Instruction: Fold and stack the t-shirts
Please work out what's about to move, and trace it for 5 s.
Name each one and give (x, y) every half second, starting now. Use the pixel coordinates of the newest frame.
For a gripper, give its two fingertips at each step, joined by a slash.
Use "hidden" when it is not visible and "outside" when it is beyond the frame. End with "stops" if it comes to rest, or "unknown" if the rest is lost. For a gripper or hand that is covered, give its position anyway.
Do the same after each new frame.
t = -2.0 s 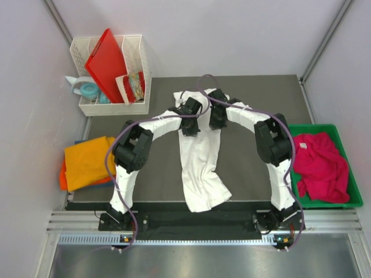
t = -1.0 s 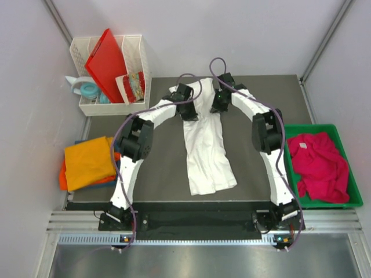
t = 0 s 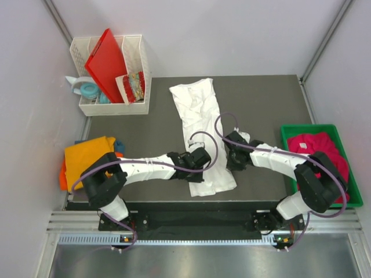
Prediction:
robot's left gripper: (200, 180)/(201, 180) (192, 195)/(192, 195) (183, 188)/(184, 188) (177, 180)/(178, 180) (175, 181)/(176, 181) (173, 183)/(174, 183) (173, 183)/(174, 183) (177, 184)/(178, 184) stops
robot's right gripper: (229, 168)/(232, 168) (217, 177)/(220, 178) (218, 125)/(224, 126) (201, 109)/(207, 108) (187, 103)/(201, 98) (191, 109)/(202, 105) (199, 110)/(199, 110) (208, 109)/(208, 109) (215, 114)/(218, 114) (211, 102)/(216, 102) (195, 100)/(195, 100)

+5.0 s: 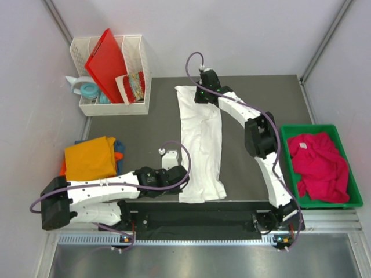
robot's left gripper: (178, 187)/(179, 187) (178, 187)/(179, 187) (178, 187)/(180, 187) (179, 187)/(180, 187) (182, 182)/(183, 182) (186, 186)/(186, 186) (185, 192)/(185, 192) (179, 193)/(180, 193) (173, 193)/(180, 193) (173, 194)/(181, 193) (175, 194)/(183, 194)
robot's right gripper: (195, 100)/(195, 100) (199, 107)/(199, 107) (214, 106)/(214, 106) (226, 107)/(226, 107) (214, 118)/(216, 119) (218, 172)/(218, 172) (223, 187)/(224, 187) (229, 187)/(235, 187) (226, 189)/(235, 188) (224, 195)/(232, 194) (224, 196)/(230, 196)

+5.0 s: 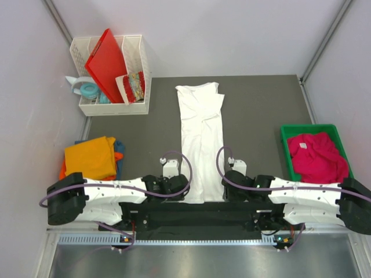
robot's left gripper: (175, 194)/(183, 194) (180, 195)/(186, 195) (176, 202)/(182, 202) (173, 200)/(180, 200) (173, 199)/(181, 199) (181, 198)/(186, 197) (180, 199)/(180, 199) (177, 200)/(177, 200) stops
robot's right gripper: (224, 196)/(230, 196) (225, 197)/(231, 197) (225, 197)/(231, 197) (224, 198)/(231, 197) (224, 198)/(230, 197) (224, 198)/(230, 198) (229, 200)/(229, 200) (223, 200)/(233, 199) (221, 203)/(228, 202) (224, 203)/(224, 203) (224, 198)/(224, 197)

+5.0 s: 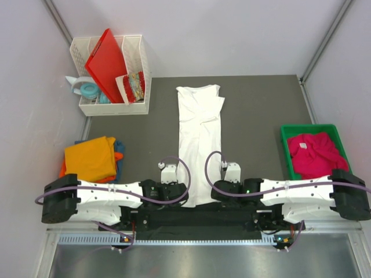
white t-shirt: (200, 146) (200, 143) (200, 136) (200, 127) (200, 123) (200, 123) (200, 122) (200, 122) (200, 123) (200, 129) (197, 143)
robot's left gripper: (176, 199)/(176, 199) (177, 193)/(177, 193) (180, 174)/(180, 174) (175, 151)/(175, 151) (181, 130)/(181, 130) (181, 129)/(181, 129) (178, 122)/(187, 121) (184, 134)/(184, 134) (189, 147)/(189, 147) (192, 153)/(192, 153) (189, 178)/(189, 178)
robot's right gripper: (224, 198)/(224, 198) (224, 199)/(225, 199) (222, 180)/(222, 180) (223, 148)/(223, 148) (221, 129)/(221, 129) (220, 130)/(221, 130) (211, 123)/(223, 123) (207, 132)/(207, 132) (210, 145)/(210, 145) (209, 151)/(209, 151) (206, 173)/(206, 173)

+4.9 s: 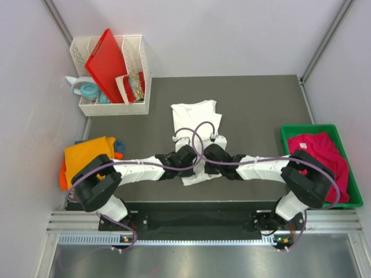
white t-shirt: (198, 142) (194, 148) (197, 151) (197, 151) (197, 151) (197, 151) (197, 151) (197, 151) (196, 153) (193, 153) (193, 146)
robot's left gripper: (192, 173)/(192, 173) (176, 185)/(176, 185) (171, 178)/(176, 177) (178, 187)/(184, 187) (184, 191)/(191, 190) (183, 192)/(189, 192) (183, 194)/(191, 193) (185, 196)/(189, 195) (183, 196)/(183, 196) (174, 191)/(174, 191) (175, 176)/(175, 176)
robot's right gripper: (206, 168)/(206, 168) (212, 179)/(212, 179) (209, 175)/(221, 174) (225, 185)/(238, 184) (224, 186)/(236, 185) (227, 185)/(227, 185) (227, 186)/(227, 186) (228, 187)/(228, 187) (226, 189)/(226, 189) (218, 189)/(218, 189) (218, 171)/(218, 171)

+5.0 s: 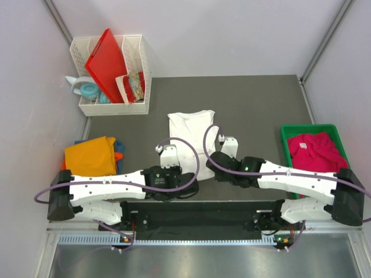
white t-shirt: (192, 146) (194, 137) (193, 134) stops
robot's left gripper: (175, 176)/(175, 176) (174, 139)/(174, 139) (175, 122)/(175, 122) (173, 120)/(173, 120) (168, 119)/(176, 118) (174, 122)/(178, 122) (181, 130)/(182, 130) (175, 127)/(179, 126) (176, 141)/(178, 140) (178, 145)/(179, 145) (176, 147)/(177, 146)
robot's right gripper: (218, 171)/(218, 171) (219, 134)/(219, 134) (216, 115)/(216, 116) (212, 116)/(212, 116) (206, 113)/(217, 114) (205, 123)/(207, 123) (204, 142)/(204, 142) (199, 132)/(204, 132) (198, 118)/(198, 118) (197, 112)/(197, 112) (204, 113)/(205, 113)

